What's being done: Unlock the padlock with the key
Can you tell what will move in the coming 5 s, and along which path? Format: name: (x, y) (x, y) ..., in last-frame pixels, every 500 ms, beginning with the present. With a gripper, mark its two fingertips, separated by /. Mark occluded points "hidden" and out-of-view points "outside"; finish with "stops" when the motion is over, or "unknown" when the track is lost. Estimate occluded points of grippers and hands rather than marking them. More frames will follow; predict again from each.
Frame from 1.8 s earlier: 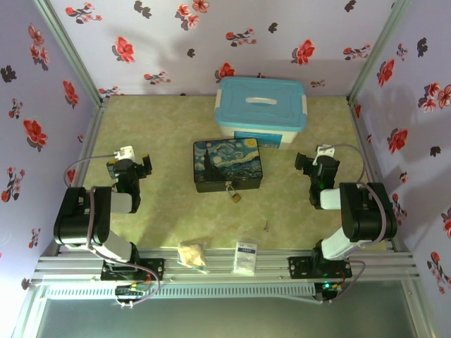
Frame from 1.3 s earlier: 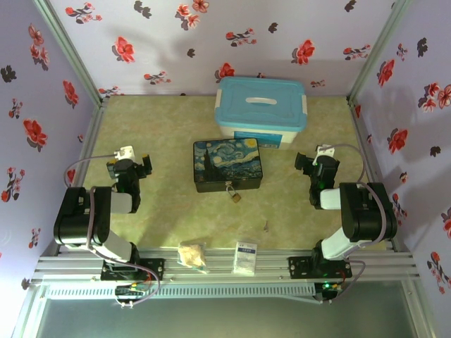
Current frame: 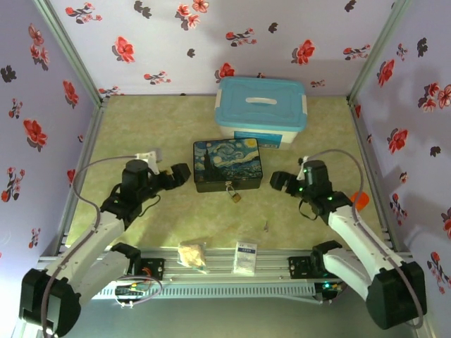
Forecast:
robot's left gripper: (170, 171)/(188, 166) (201, 190)/(221, 190) (209, 188)/(231, 190) (211, 190)/(232, 192) (212, 190)/(234, 192) (213, 190)/(234, 192) (211, 192)/(232, 194) (211, 191)/(232, 193) (211, 192)/(232, 194) stops
robot's right gripper: (275, 177)/(294, 184) (261, 211)/(275, 211) (263, 222)/(273, 222) (264, 225)/(271, 226) (266, 226)/(271, 226) (265, 224)/(267, 225) (263, 225)/(269, 225) (257, 224)/(269, 225) (257, 226)/(264, 226) (260, 226)/(261, 226) (260, 227)/(265, 227)

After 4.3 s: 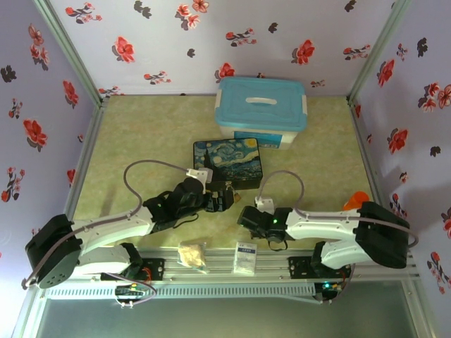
small silver key: hidden hidden hidden hidden hidden hidden hidden (239, 203) (237, 197) (232, 189) (226, 177)
robot's left gripper: (211, 193)/(232, 194) (213, 193)/(234, 195) (215, 192)/(236, 193) (216, 192)/(236, 193) (216, 192)/(236, 193) (217, 191)/(237, 192) (229, 185)/(242, 190) (242, 188)/(247, 192) (243, 190)/(243, 190) (228, 173)/(228, 173) (222, 166)/(222, 166)
robot's right gripper: (259, 226)/(261, 226) (261, 225)/(261, 225) (260, 228)/(270, 228) (256, 227)/(265, 227) (259, 230)/(263, 230) (261, 228)/(262, 228) (253, 210)/(253, 210) (241, 204)/(241, 204) (240, 197)/(241, 197) (240, 188)/(252, 181) (229, 177)/(234, 172)

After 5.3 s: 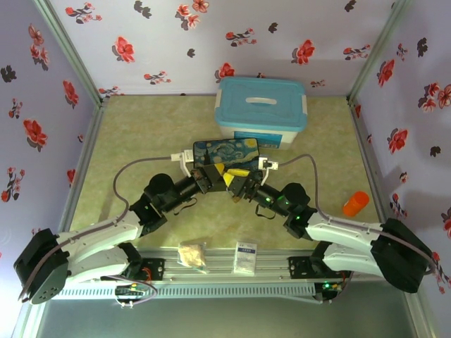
small silver key: (223, 173) (220, 173) (219, 172) (219, 172) (222, 173) (241, 179) (258, 190) (259, 193) (253, 196) (246, 200) (242, 203)
robot's left gripper: (223, 165)/(223, 165) (222, 161)/(222, 161) (222, 162)/(222, 162) (221, 163)/(221, 163) (207, 164)/(217, 161) (212, 192)/(229, 190) (223, 197)/(239, 196) (233, 196)/(240, 195) (237, 198)/(239, 198) stops
robot's right gripper: (226, 175)/(229, 171) (223, 173)/(225, 171) (221, 173)/(222, 172) (222, 172)/(222, 172) (224, 175)/(224, 175) (252, 181)/(252, 181) (263, 196)/(263, 196) (262, 197)/(263, 197) (252, 209)/(252, 209) (249, 206)/(249, 206) (245, 203)/(245, 203)

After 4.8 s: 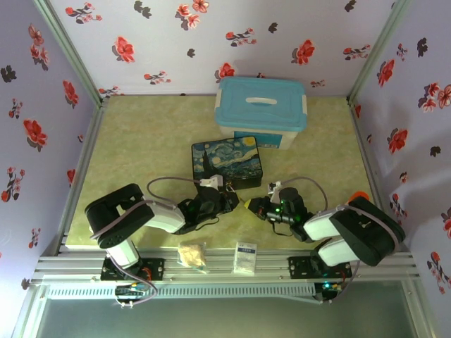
small silver key: (242, 202) (242, 204) (241, 204) (241, 203) (241, 202) (242, 203) (243, 202) (244, 200) (243, 198) (243, 195) (244, 192)
brass padlock: (234, 194) (234, 193) (235, 192) (236, 191) (237, 190) (237, 189) (237, 189) (237, 189) (236, 187) (238, 185) (238, 184)
robot's left gripper: (237, 197)/(239, 196) (235, 197)/(237, 196) (238, 193)/(239, 193) (238, 192)/(240, 192) (240, 191)/(241, 190) (240, 191)/(241, 190) (240, 191)/(241, 190) (240, 191)/(241, 191) (239, 191)/(240, 190) (240, 188)/(241, 187) (241, 187)/(242, 186)

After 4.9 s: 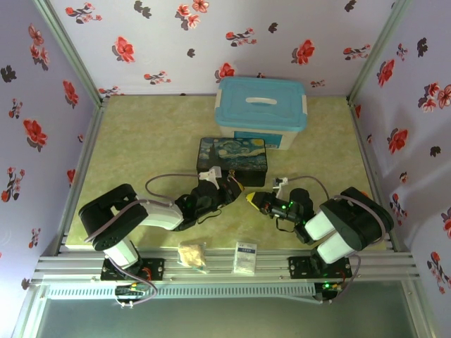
small silver key: (245, 193) (244, 191) (244, 188) (243, 187) (243, 186) (243, 189) (245, 196) (246, 201) (244, 205) (242, 209) hidden
brass padlock: (238, 184) (238, 184) (238, 183) (237, 181) (236, 180) (237, 183) (239, 189) (241, 194) (238, 196) (237, 197) (235, 195)
robot's left gripper: (241, 187)/(242, 187) (241, 186)/(242, 185) (243, 186)/(244, 185) (241, 184)/(242, 183) (241, 182)/(242, 181) (241, 184)/(242, 183) (241, 187)/(242, 186) (244, 198)/(246, 197) stops
robot's right gripper: (248, 196)/(248, 196) (247, 193)/(247, 193) (247, 191)/(247, 191) (245, 188)/(245, 188) (245, 186)/(245, 186) (245, 188)/(245, 188) (243, 190)/(248, 194) (248, 199)/(253, 198) (246, 206)/(252, 201) (245, 208)/(250, 203) (244, 204)/(245, 204)

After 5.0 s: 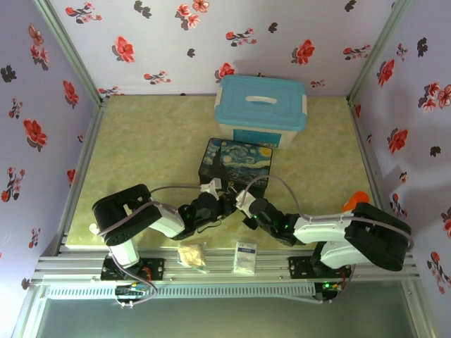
small silver key: hidden (241, 206) (237, 208) (233, 207) (229, 206) hidden hidden hidden hidden hidden hidden
Starry Night tin box: (235, 168) (235, 168) (236, 167) (234, 165) (233, 164) (231, 163) (230, 163) (224, 163) stops
robot's left gripper: (242, 199)/(243, 199) (242, 199)/(243, 199) (238, 201)/(240, 199) (229, 198)/(230, 198) (228, 197)/(230, 197) (220, 197)/(223, 197) (218, 199)/(224, 200) (217, 198)/(221, 199) (214, 200)/(220, 202) (213, 203)/(219, 205) (211, 202)/(214, 204)
robot's right gripper: (244, 204)/(245, 204) (242, 207)/(242, 206) (238, 210)/(239, 209) (236, 206)/(242, 202) (245, 198)/(249, 196) (248, 200)/(252, 198) (247, 199)/(252, 197) (246, 197)/(251, 196) (246, 196)/(251, 195) stops

